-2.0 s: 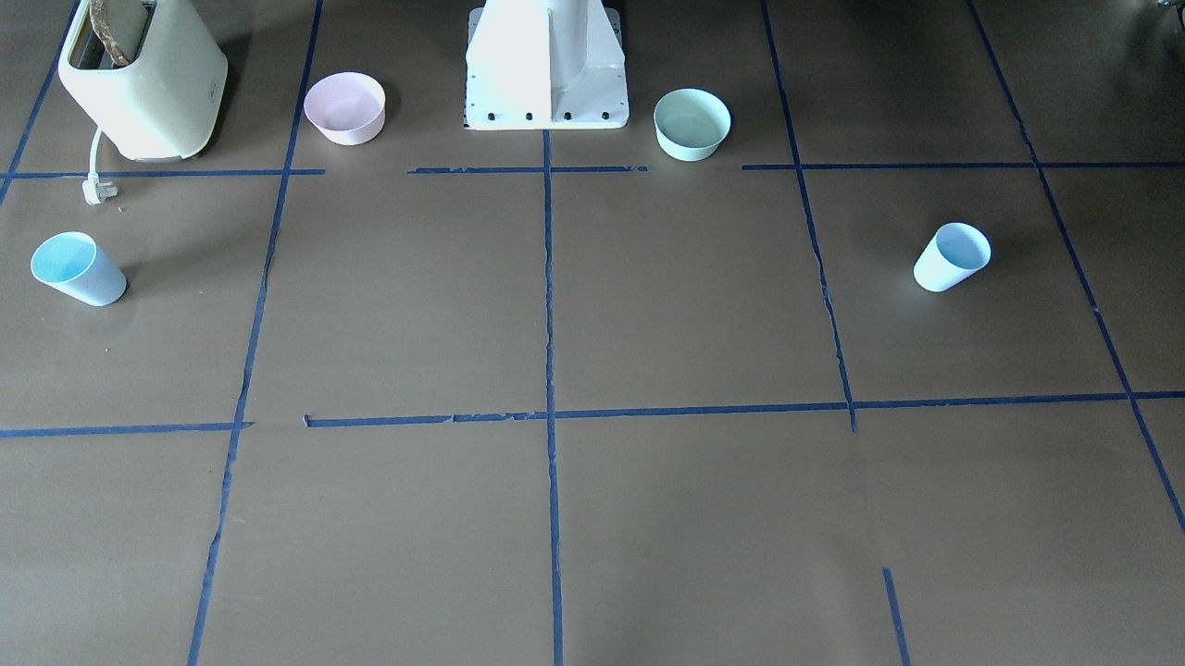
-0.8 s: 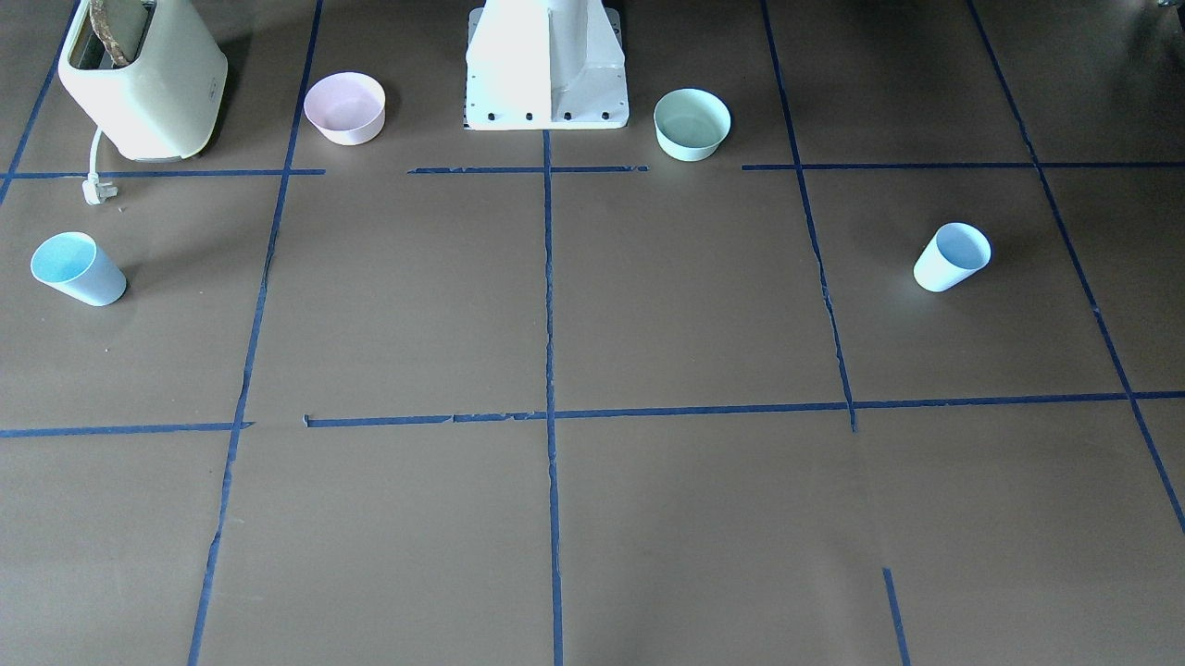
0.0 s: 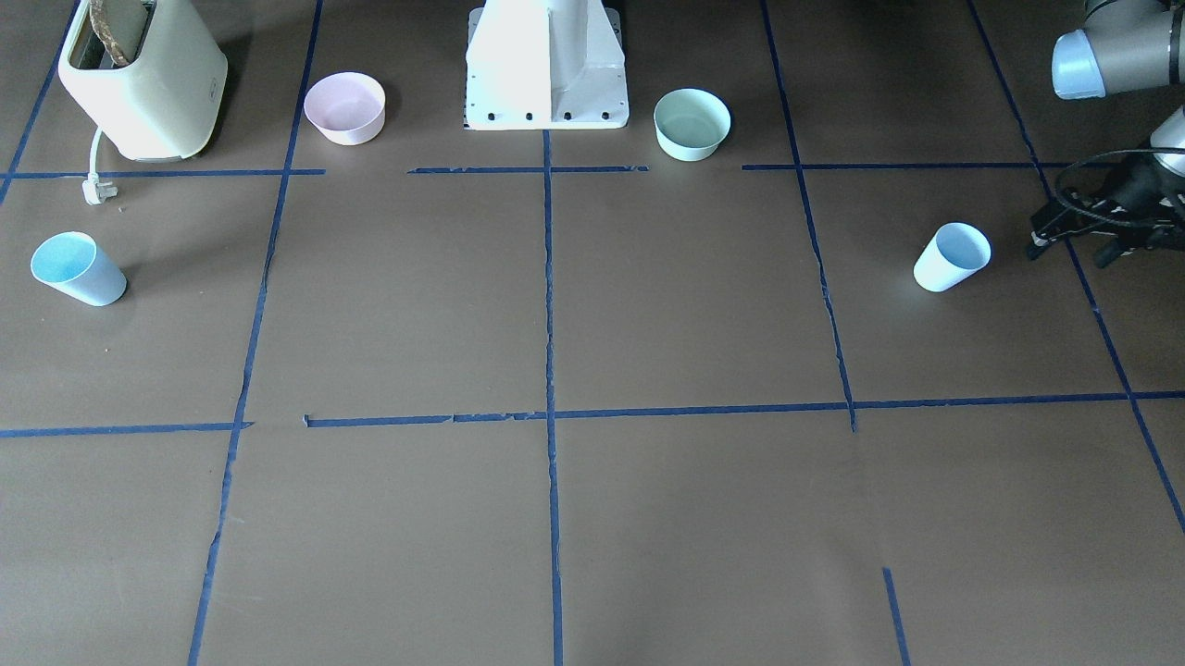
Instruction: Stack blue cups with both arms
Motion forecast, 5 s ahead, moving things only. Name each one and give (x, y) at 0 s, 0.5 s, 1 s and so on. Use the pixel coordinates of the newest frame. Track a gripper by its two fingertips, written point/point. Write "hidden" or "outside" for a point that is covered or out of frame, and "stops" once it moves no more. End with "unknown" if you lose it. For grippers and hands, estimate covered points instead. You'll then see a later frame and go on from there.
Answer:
pale blue cup: (952, 257) (952, 257) (952, 257) (953, 258) (915, 262) (856, 267) (748, 277) (581, 292) (574, 294) (567, 296) (559, 298)
robot's left gripper: (1091, 266)/(1029, 259) (1029, 263)/(971, 262) (1008, 263)/(956, 263) (978, 266)/(969, 266) (970, 264)/(965, 264) (930, 263)/(928, 262) (761, 286)/(759, 286) (604, 300)/(601, 300) (577, 307)/(573, 307) (614, 302)/(558, 303) (840, 314)/(764, 306)

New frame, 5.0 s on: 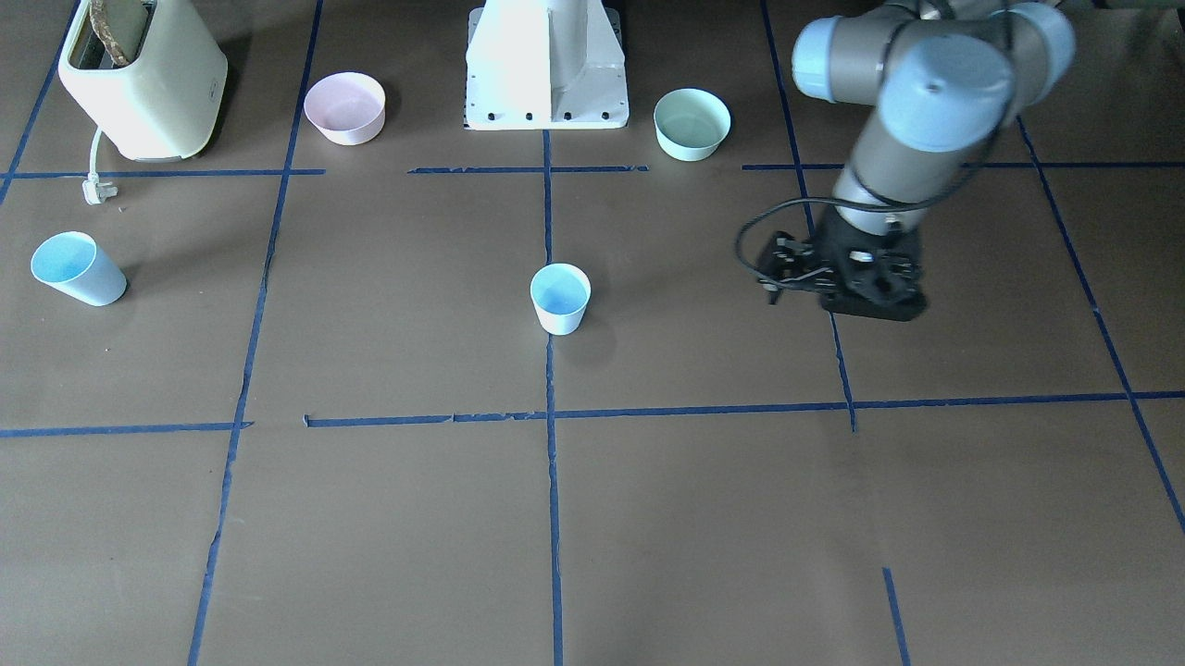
blue cup: (78, 268) (78, 268) (78, 268) (78, 268) (78, 268) (78, 268) (92, 273) (125, 283) (254, 281) (432, 267) (511, 259)
robot's left gripper: (853, 315)/(777, 306) outside/(1154, 269) outside outside stops
robot's right gripper: outside outside (9, 268)/outside (65, 266)/outside (63, 252)/outside (68, 261)/(0, 267) (65, 267)/(41, 269) (94, 286)/(91, 286) (254, 295)/(252, 295) (432, 247)/(429, 247) (526, 235)/(523, 234)

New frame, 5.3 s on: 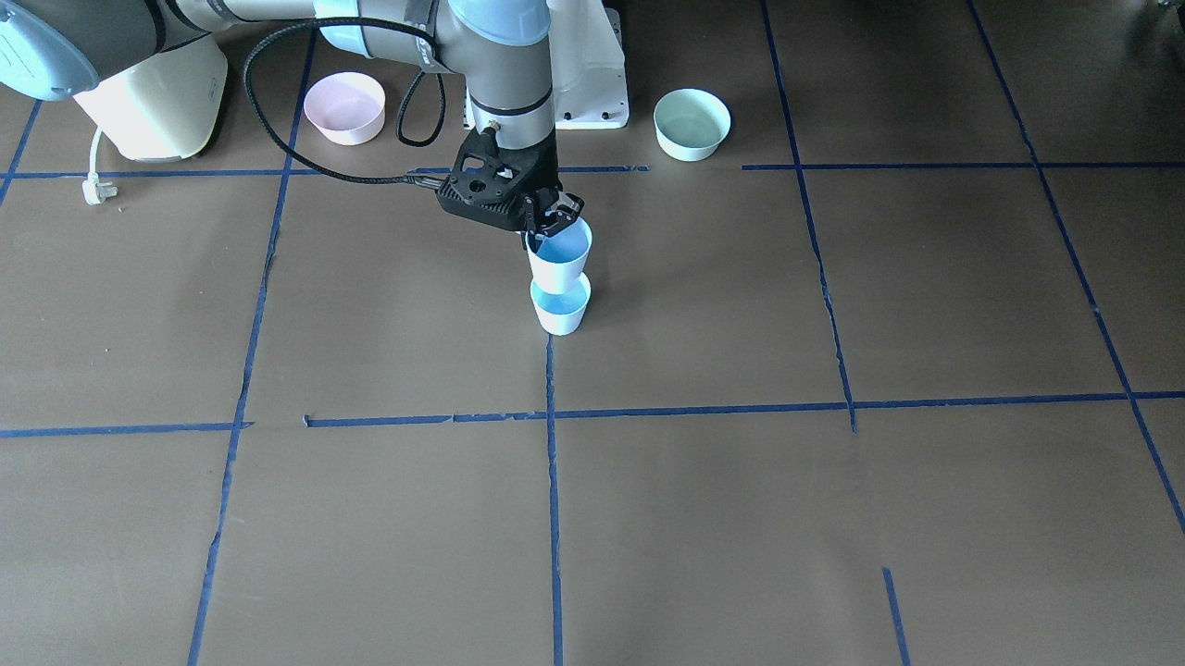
blue cup: (557, 253) (559, 285) stops
robot's left gripper: outside outside outside outside outside/(1183, 191) stops
robot's right gripper: (532, 245)/(530, 245) (536, 254)/(525, 251) (557, 260)/(504, 247) (443, 298)/(369, 290) (149, 333)/(62, 345) outside outside stops

